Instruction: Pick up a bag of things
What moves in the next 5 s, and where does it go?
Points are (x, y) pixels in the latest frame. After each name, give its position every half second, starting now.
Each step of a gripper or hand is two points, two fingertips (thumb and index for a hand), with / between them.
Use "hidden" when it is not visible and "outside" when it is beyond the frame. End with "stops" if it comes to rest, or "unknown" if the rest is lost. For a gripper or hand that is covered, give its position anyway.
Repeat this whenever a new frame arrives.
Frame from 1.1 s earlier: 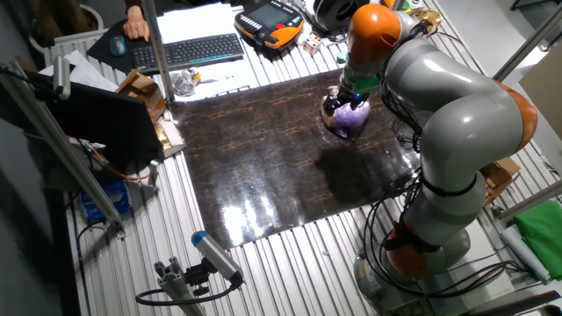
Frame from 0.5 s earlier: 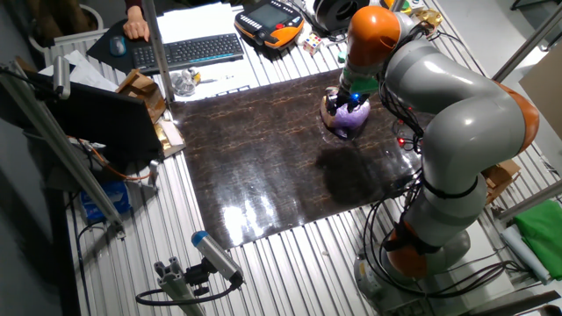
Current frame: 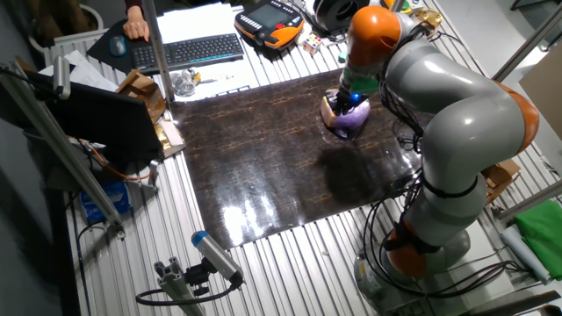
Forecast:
gripper: (337, 114)/(340, 113) (338, 112)/(338, 112) (339, 107)/(339, 107) (337, 104)/(337, 104) (338, 101)/(338, 101) (339, 101)/(339, 101) (339, 101)/(339, 101) (338, 100)/(338, 100) (334, 95)/(344, 95) stops

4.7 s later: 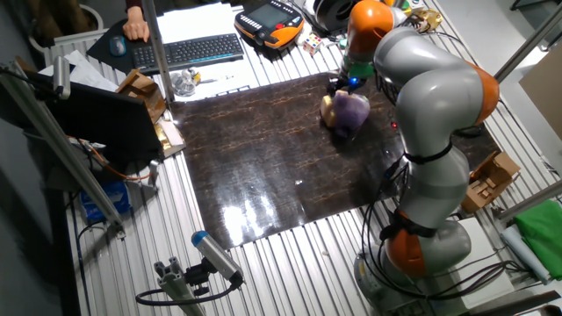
human hand: (146, 41)/(140, 38) (146, 41)/(140, 38) (146, 41)/(140, 38) (146, 41)/(140, 38) (146, 41)/(140, 38) (146, 41)/(140, 38) (146, 41)/(140, 38) (146, 41)/(140, 38) (154, 39)/(149, 37) (176, 32)/(171, 34) (198, 26)/(192, 31)

